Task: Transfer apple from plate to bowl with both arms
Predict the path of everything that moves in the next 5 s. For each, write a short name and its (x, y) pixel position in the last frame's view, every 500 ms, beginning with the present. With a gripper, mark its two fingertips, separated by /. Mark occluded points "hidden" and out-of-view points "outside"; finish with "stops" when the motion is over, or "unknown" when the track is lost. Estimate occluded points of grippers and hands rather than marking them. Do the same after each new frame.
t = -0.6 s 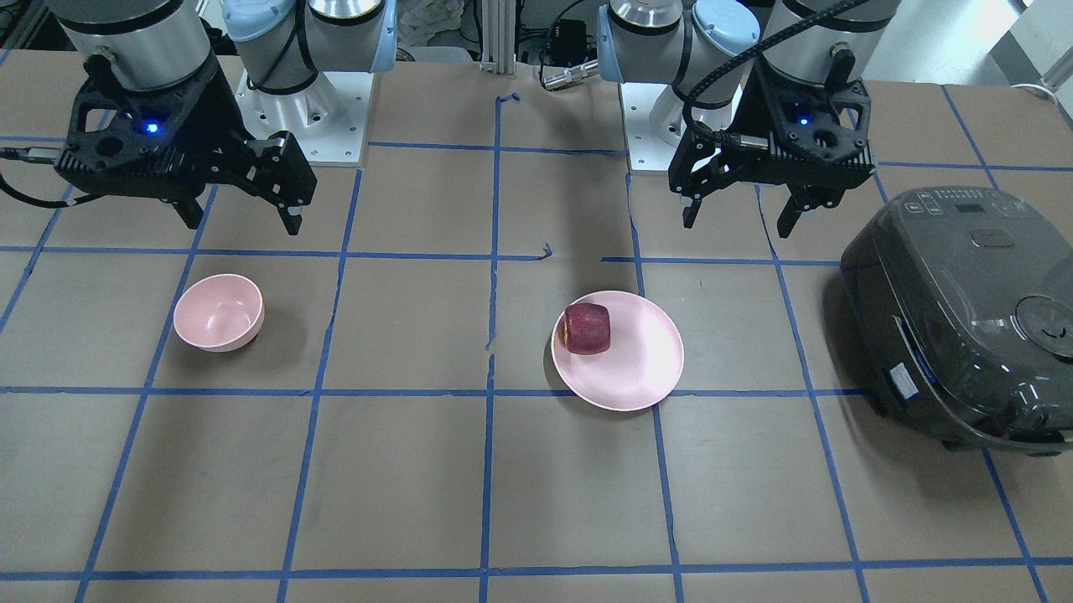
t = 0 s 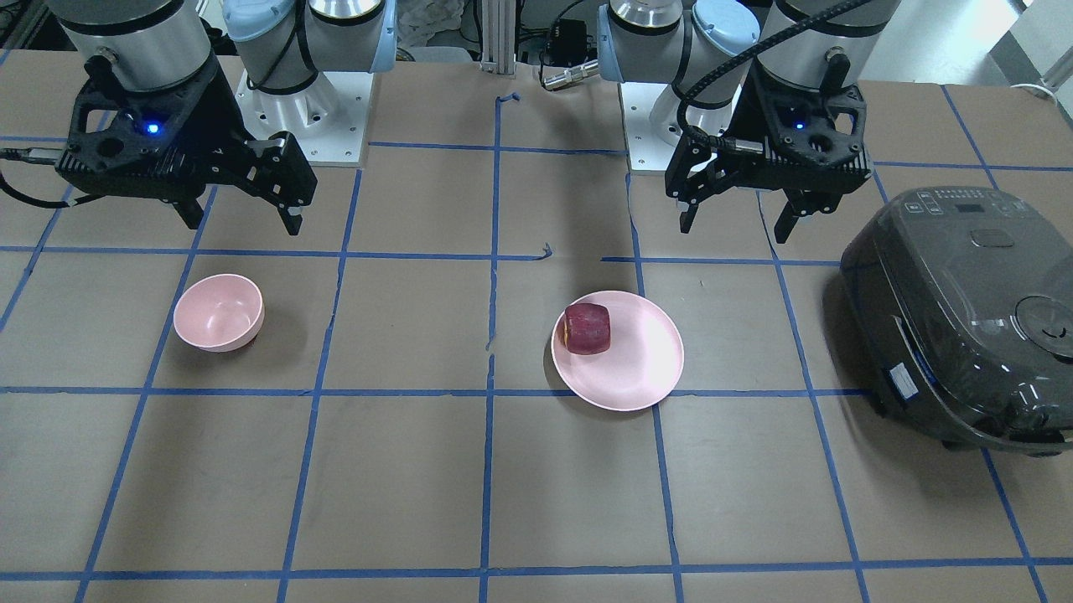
small pink bowl: (218, 313) (218, 313) (218, 313) (218, 313) (218, 313) (218, 313) (218, 313) (218, 313) (216, 311) (215, 309) (243, 312)
robot's left gripper: (774, 241)/(688, 232) (765, 242)/(680, 233) (768, 243)/(682, 233) (762, 244)/(677, 234) (748, 251)/(666, 242) (682, 289)/(609, 282) (630, 322)/(567, 314) (616, 332)/(557, 324) (613, 342)/(556, 335) (609, 353)/(568, 348) (618, 355)/(573, 351)
robot's right gripper: (293, 228)/(203, 223) (293, 228)/(203, 223) (293, 228)/(203, 222) (293, 228)/(203, 223) (293, 228)/(203, 223) (290, 228)/(200, 223) (259, 236)/(170, 228) (181, 259)/(100, 255) (201, 300)/(138, 298) (212, 311)/(174, 310) (191, 316)/(184, 316)

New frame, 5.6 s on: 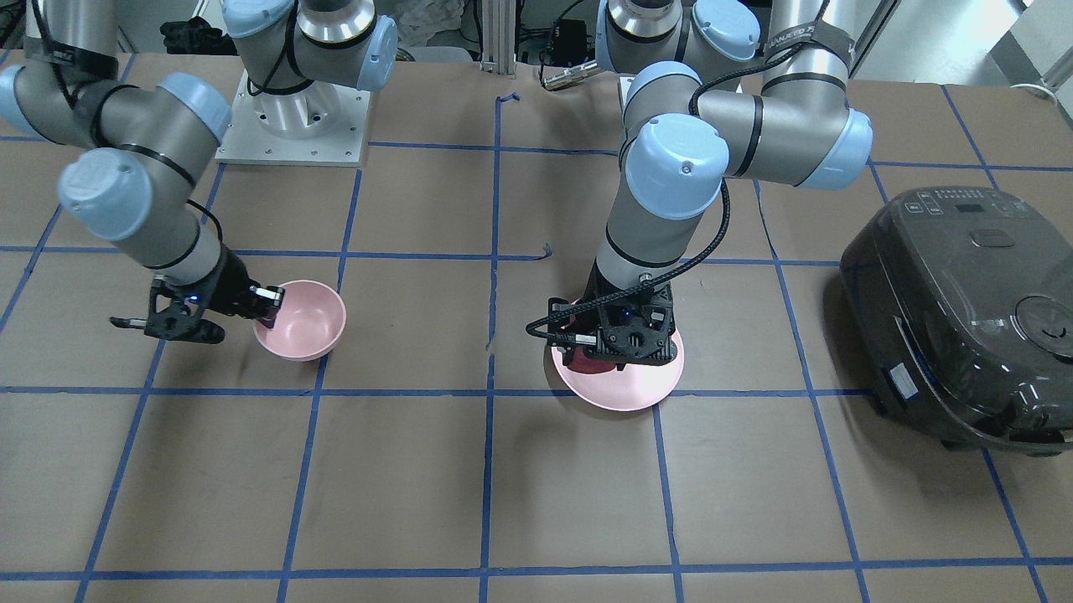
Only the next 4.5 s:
dark red apple: (590, 348) (568, 343) (546, 337) (487, 321) (414, 301) (402, 316) (394, 327) stops
small pink bowl: (300, 320) (342, 324) (384, 327) stops
robot's left gripper: (616, 365)/(568, 361) (604, 365)/(557, 362) (581, 356)/(534, 354) (512, 333)/(465, 330) (440, 315)/(393, 313) (427, 330)/(383, 331) (419, 336)/(375, 338) (424, 326)/(361, 325) (536, 334)/(469, 322) (704, 271)/(628, 258)
robot's right gripper: (267, 322)/(265, 322) (355, 326)/(353, 325) (371, 336)/(348, 332) (348, 316)/(283, 301) (321, 228)/(240, 213) (315, 205)/(230, 193) (314, 212)/(224, 206) (304, 214)/(214, 206) stops

